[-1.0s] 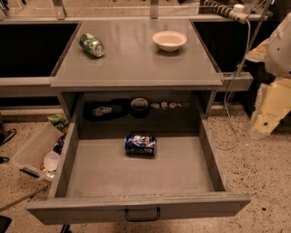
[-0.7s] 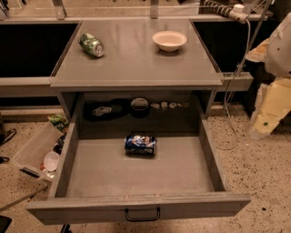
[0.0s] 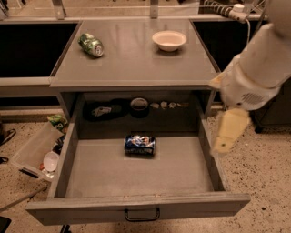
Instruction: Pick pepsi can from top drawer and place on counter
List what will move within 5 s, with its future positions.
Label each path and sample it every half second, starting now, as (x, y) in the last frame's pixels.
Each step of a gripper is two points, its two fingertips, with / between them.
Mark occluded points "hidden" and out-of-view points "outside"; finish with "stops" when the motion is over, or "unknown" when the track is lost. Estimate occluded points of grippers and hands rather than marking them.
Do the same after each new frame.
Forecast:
blue pepsi can: (140, 145) (140, 145) (140, 145) (140, 145) (140, 145) (140, 145) (140, 145) (140, 146) (139, 147) (144, 143) (150, 127)
robot gripper with yellow fingers: (217, 153)/(210, 84) (188, 166)/(184, 104) (172, 165)/(171, 107) (166, 163)/(166, 107) (149, 158)/(151, 106) (136, 158)/(139, 111) (130, 162)/(135, 121) (128, 162)/(132, 127) (126, 161)/(129, 133) (129, 152)/(130, 132) (133, 136)/(134, 116)

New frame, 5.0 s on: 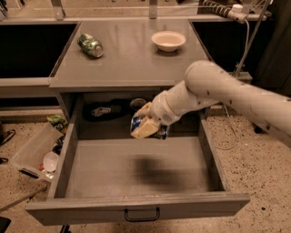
blue pepsi can: (150, 127) (139, 100) (137, 77) (137, 72) (137, 68) (137, 64) (137, 61) (138, 61) (138, 61) (142, 50) (143, 47)
robot gripper with yellow fingers: (133, 136)/(134, 116) (122, 108)/(122, 87) (119, 86)/(118, 63) (120, 81)/(119, 58) (121, 76)/(120, 53) (121, 71)/(122, 50) (122, 66)/(124, 46) (123, 66)/(125, 46) (124, 66)/(125, 46) (127, 74)/(132, 37) (128, 77)/(135, 35)

